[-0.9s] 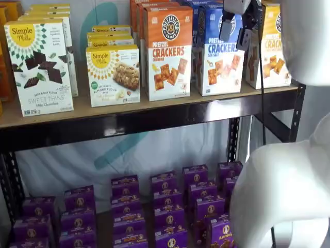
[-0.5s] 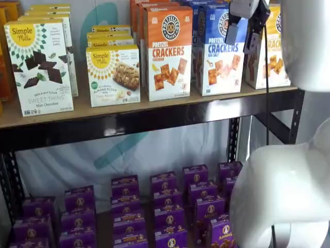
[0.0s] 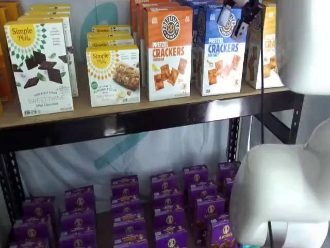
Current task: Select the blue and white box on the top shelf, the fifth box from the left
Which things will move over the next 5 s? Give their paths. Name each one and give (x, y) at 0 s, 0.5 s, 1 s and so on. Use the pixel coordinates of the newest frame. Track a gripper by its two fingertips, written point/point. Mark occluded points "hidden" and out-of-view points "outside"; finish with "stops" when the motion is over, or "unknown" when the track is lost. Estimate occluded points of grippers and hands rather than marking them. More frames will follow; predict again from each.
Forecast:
robot gripper: (221, 24)/(237, 40) (216, 8)/(226, 23) (212, 2)/(219, 15) (212, 4)/(218, 16) (215, 10)/(221, 21) (218, 16)/(225, 27) (219, 19)/(227, 29) (218, 22)/(226, 32) (217, 24)/(224, 34) (217, 25)/(224, 35) (219, 22)/(227, 32)

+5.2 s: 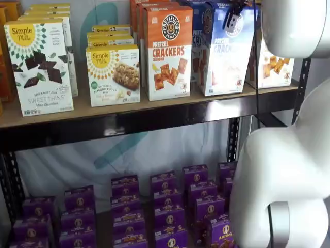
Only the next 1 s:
blue and white pretzel crackers box: (227, 50) (233, 52) (242, 61)
robot gripper: (221, 21)/(228, 31) (226, 22)/(235, 32) (238, 30)/(247, 40)

